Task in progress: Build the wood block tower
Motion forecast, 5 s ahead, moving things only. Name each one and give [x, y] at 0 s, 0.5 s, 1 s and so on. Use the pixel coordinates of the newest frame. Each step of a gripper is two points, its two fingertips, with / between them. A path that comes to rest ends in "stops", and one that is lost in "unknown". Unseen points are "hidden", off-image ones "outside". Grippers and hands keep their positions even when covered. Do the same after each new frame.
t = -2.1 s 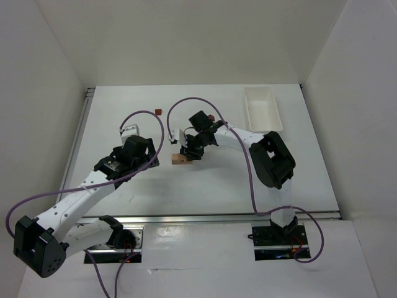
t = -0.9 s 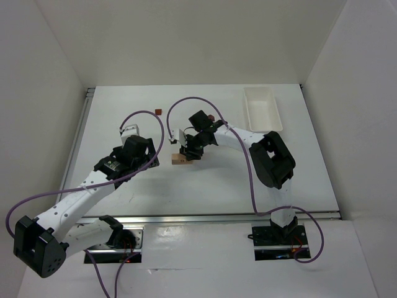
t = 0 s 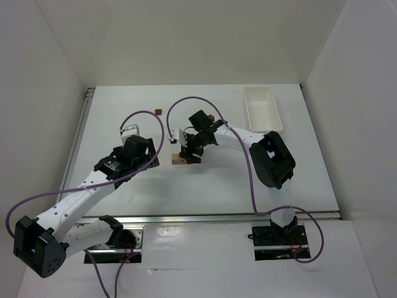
light wooden cube: hidden hidden hidden hidden hidden hidden [216, 134] [187, 145] [183, 153] stops
robot's left gripper: [134, 163]/[155, 158] [135, 162]/[156, 157] [138, 153]/[159, 148] [140, 150]/[161, 145] [143, 147]/[164, 144] [144, 146]/[165, 143] [141, 148]/[161, 143] [134, 160]/[153, 153] [133, 163]/[153, 156] stops
robot's right gripper: [187, 164]/[187, 150] [191, 158]/[191, 140] [215, 140]/[220, 122] [224, 136]/[230, 119] [225, 138]/[231, 122] [227, 133]/[229, 128] [217, 133]/[218, 127] [187, 150]/[186, 142] [182, 158]/[181, 150] stops

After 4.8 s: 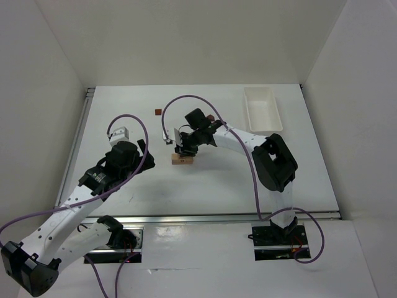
robot's left gripper: [132, 165]/[152, 157] [132, 165]/[152, 158] [132, 166]/[152, 158] [132, 166]/[152, 159] [132, 166]/[151, 159] [132, 166]/[151, 159] [135, 149]/[156, 143] [140, 108]/[158, 105] [149, 109]/[165, 110] [152, 110]/[163, 111] [156, 110]/[161, 111]
robot's right gripper: [180, 156]/[179, 149] [181, 156]/[181, 149] [181, 157]/[180, 150] [181, 157]/[181, 149] [181, 158]/[180, 150] [180, 160]/[180, 148] [176, 154]/[175, 134] [202, 117]/[213, 102] [204, 119]/[217, 108] [205, 122]/[218, 111] [203, 122]/[216, 112]

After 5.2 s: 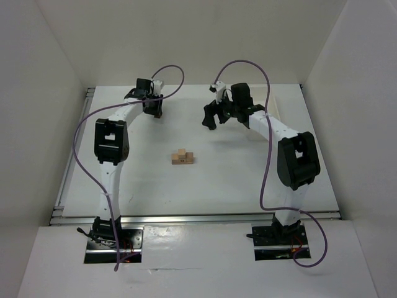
red-orange roof block: [158, 115] [161, 129] [168, 141] [172, 150] [177, 148] [182, 147] [171, 152] [171, 152] [172, 152] [173, 153] [174, 155]
robot's left gripper: [157, 113]/[162, 114] [160, 122]/[163, 126] [169, 141]/[170, 146] [171, 149]/[171, 155] [176, 141]/[176, 147] [183, 144]/[183, 150] [172, 149]/[172, 155] [172, 150]/[172, 155] [172, 149]/[173, 155] [174, 149]/[174, 155] [175, 152]/[175, 157]
robot's right gripper: [203, 123]/[214, 112] [205, 131]/[213, 117] [207, 133]/[213, 117] [207, 130]/[214, 114] [208, 130]/[215, 114] [212, 123]/[222, 106] stops

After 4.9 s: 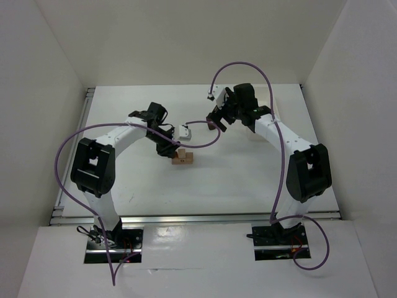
robot's left gripper: [174, 152]/[175, 157] [175, 152]/[175, 158] [175, 154]/[176, 160] [175, 153]/[176, 161] [173, 147]/[174, 163] [152, 105]/[162, 123] [122, 102]/[144, 100] [124, 130]/[143, 123] [123, 131]/[143, 125] [125, 134]/[145, 128] [127, 134]/[147, 129]
robot's right gripper: [214, 123]/[225, 106] [214, 123]/[225, 106] [214, 123]/[225, 106] [214, 124]/[224, 107] [214, 125]/[225, 108] [217, 120]/[228, 102] [213, 117]/[223, 102] [211, 117]/[219, 104] [211, 122]/[217, 109] [209, 122]/[213, 111] [209, 118]/[211, 113]

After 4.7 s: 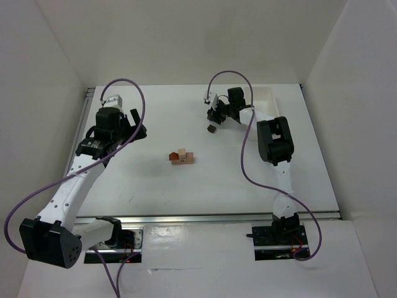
dark reddish-brown roof block: [211, 117] [207, 116] [204, 116] [195, 139] [195, 144] [193, 148] [192, 151] [191, 152] stops
robot's left gripper: [125, 134]/[145, 129] [128, 135]/[148, 130] [129, 144]/[149, 139] [127, 153]/[146, 146] [127, 156]/[147, 149] [127, 156]/[147, 149] [129, 157]/[148, 151] [129, 158]/[149, 151] [130, 158]/[150, 152] stops
robot's right gripper: [209, 119]/[212, 112] [209, 120]/[211, 114] [204, 117]/[205, 110] [193, 142]/[193, 136] [193, 144]/[194, 138] [191, 150]/[192, 143] [190, 153]/[191, 147] [189, 153]/[189, 146] [188, 155]/[189, 148] stops

